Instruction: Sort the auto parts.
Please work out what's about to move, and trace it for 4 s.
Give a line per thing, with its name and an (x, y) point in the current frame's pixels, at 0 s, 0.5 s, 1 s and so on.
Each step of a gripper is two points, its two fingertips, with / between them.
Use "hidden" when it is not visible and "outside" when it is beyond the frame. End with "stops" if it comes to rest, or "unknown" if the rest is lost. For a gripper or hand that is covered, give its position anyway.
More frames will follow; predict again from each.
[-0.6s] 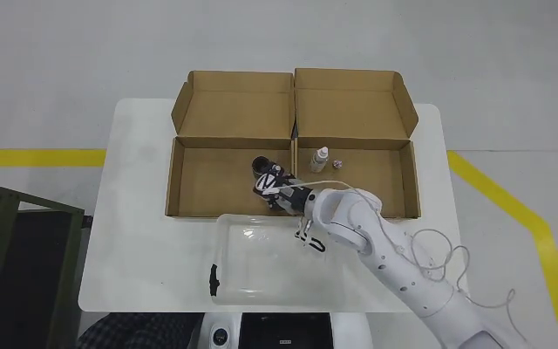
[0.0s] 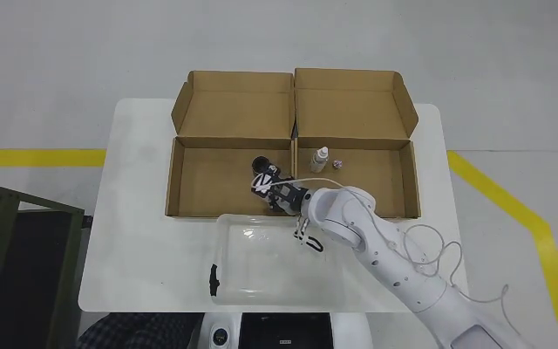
robot's right gripper: (260, 194)/(267, 182) (260, 195)/(269, 180) (254, 198)/(268, 175) (256, 194)/(273, 168) (293, 215)/(332, 166) (358, 213)/(408, 181) (387, 218)/(440, 193) stops

